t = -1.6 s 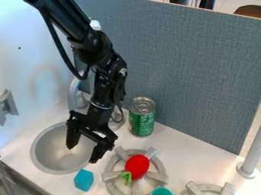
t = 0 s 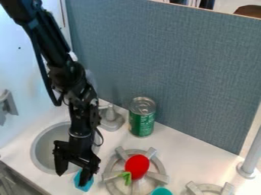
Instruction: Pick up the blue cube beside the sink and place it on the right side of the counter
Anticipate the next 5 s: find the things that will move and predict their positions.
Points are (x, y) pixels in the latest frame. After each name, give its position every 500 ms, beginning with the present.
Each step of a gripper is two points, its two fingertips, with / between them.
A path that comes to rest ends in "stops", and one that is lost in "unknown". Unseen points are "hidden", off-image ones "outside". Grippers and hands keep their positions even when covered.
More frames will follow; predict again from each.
blue cube: (84, 180) (84, 180) (84, 180) (92, 175) (107, 165) (150, 179) (177, 193) hidden hidden hidden hidden
black robot gripper: (60, 175)/(81, 186) (65, 179)/(87, 190) (70, 181)/(91, 191) (80, 175)/(98, 185) (95, 164)/(113, 176) (136, 177)/(158, 189) (162, 193)/(188, 193) outside outside outside outside

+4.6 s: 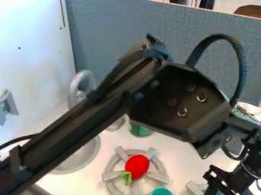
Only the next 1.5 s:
black robot gripper: outside outside (184, 191)/(218, 193) (161, 176)/(193, 191)

